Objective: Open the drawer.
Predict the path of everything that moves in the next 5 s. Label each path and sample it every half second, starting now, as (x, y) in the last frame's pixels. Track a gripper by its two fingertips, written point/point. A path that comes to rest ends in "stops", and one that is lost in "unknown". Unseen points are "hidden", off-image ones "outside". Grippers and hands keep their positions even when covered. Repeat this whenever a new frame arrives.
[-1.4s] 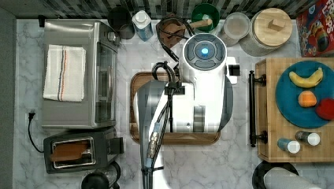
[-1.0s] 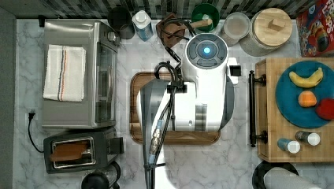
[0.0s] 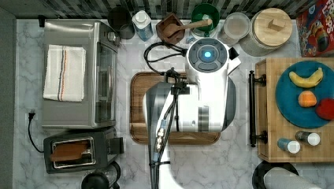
wooden drawer with black handle: (293, 110) (293, 110) (293, 110) (293, 110) (293, 110) (293, 110) (293, 110) (293, 110) (290, 110) (283, 110) (271, 110)
gripper: (217, 90)/(190, 87) (232, 82)/(206, 83) (249, 99)/(225, 100) (264, 106)/(239, 106) (269, 100)/(244, 101) (258, 98)/(235, 100) (262, 95)/(239, 97) (261, 98)/(238, 100) (257, 100)/(234, 101) (247, 98)/(226, 95) (226, 96)/(205, 94)

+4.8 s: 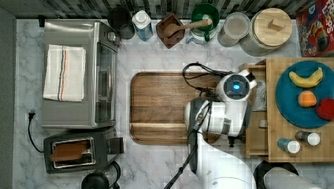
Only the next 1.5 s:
wooden drawer with black handle: (279, 110) (261, 110) (247, 110) (247, 110)
gripper: (235, 97)/(214, 94) (213, 97)/(192, 96) (201, 98)/(181, 96) (201, 98)/(181, 95)

